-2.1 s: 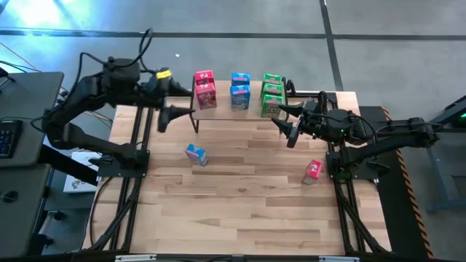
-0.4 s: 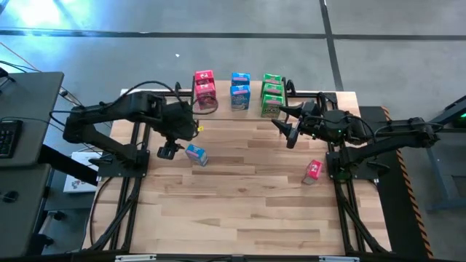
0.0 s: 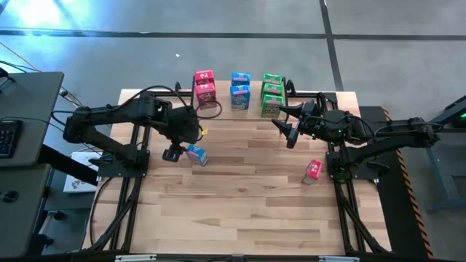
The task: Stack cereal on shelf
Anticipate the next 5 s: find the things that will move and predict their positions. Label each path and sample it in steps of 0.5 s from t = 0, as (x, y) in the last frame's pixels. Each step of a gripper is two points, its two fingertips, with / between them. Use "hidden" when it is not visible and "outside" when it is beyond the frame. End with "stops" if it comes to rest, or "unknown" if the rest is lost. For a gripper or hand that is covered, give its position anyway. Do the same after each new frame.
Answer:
robot's left gripper: (192, 138)/(188, 150) (197, 138)/(194, 151) (201, 140)/(198, 153) (195, 138)/(193, 150) (198, 142)/(195, 154) (198, 145)/(193, 156) (199, 147)/(195, 158) (200, 145)/(195, 156) (201, 146)/(197, 156) (199, 148)/(195, 159) (198, 150)/(195, 157)

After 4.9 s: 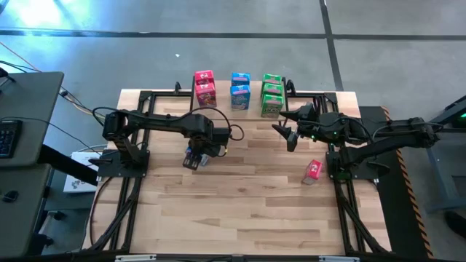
blue cereal box: (197, 155) (197, 153) (207, 146) (221, 136) (231, 128) (234, 132) (235, 142) (232, 150) stops
robot's left gripper: (198, 150)/(195, 158) (196, 149)/(193, 156) (205, 140)/(203, 147) (215, 129)/(213, 137) (224, 119)/(222, 127) (228, 126)/(227, 133) (231, 136)/(230, 143) (232, 143)/(231, 150) stops
robot's right gripper: (272, 125)/(279, 114) (272, 125)/(279, 114) (272, 125)/(279, 114) (270, 130)/(275, 118) (264, 127)/(270, 115) (264, 127)/(269, 115) (265, 131)/(271, 119) stops

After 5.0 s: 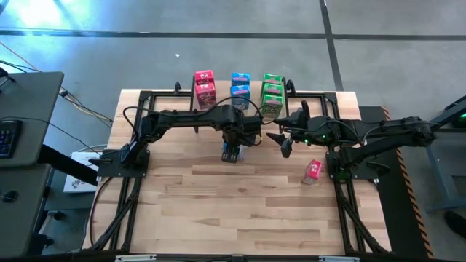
robot's left gripper: (235, 143)/(233, 152) (233, 144)/(231, 153) (227, 139)/(226, 148) (221, 128)/(221, 138) (209, 119)/(210, 130) (197, 115)/(198, 126) (187, 117)/(189, 128) (181, 121)/(183, 131) (180, 126)/(182, 135) stops
robot's right gripper: (267, 133)/(272, 122) (267, 133)/(272, 122) (265, 134)/(270, 122) (263, 132)/(267, 118) (264, 120)/(269, 106) (250, 118)/(255, 103) (240, 129)/(246, 116) (234, 144)/(238, 131) (233, 152)/(236, 139) (233, 156)/(237, 143) (234, 157)/(237, 145)

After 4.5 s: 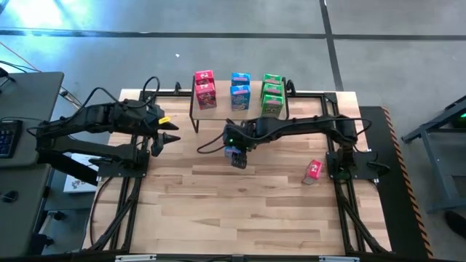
blue cereal box: (234, 152) (233, 151) (233, 151) (232, 148) (233, 133) (238, 119) (240, 113) (240, 111) (240, 108) stops
robot's right gripper: (233, 156)/(237, 143) (234, 157)/(237, 145) (235, 154)/(237, 147) (233, 152)/(234, 145) (235, 136)/(235, 128) (241, 121)/(240, 114) (244, 115)/(243, 108) (246, 109)/(246, 101) stops

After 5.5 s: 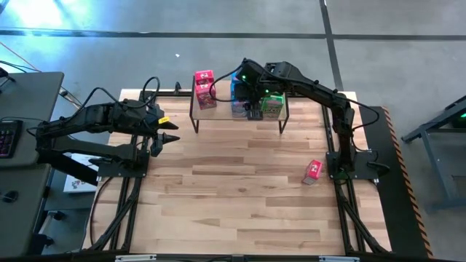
robot's right gripper: (244, 107)/(243, 97) (243, 107)/(243, 95) (243, 108)/(242, 95) (250, 104)/(252, 91) (261, 114)/(265, 102) (265, 124)/(270, 112) (265, 137)/(272, 126) (283, 152)/(291, 142) (304, 159)/(316, 156) (312, 165)/(325, 166) (312, 166)/(324, 168)

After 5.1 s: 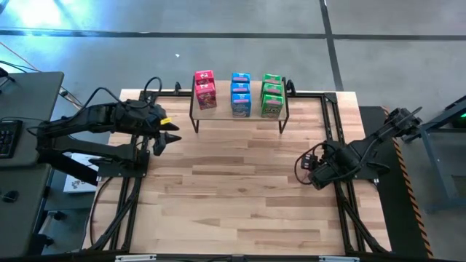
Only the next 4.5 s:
pink cereal box: (312, 172) hidden hidden hidden hidden (307, 170) (308, 169) (306, 169) (304, 168) (301, 167)
robot's right gripper: (312, 166)/(324, 169) (313, 168)/(325, 171) (311, 169)/(323, 172) (309, 171)/(321, 174) (308, 172)/(320, 175) (308, 171)/(321, 174) (308, 168)/(320, 171) (304, 170)/(316, 173) (307, 171)/(316, 173) (301, 170)/(307, 171)

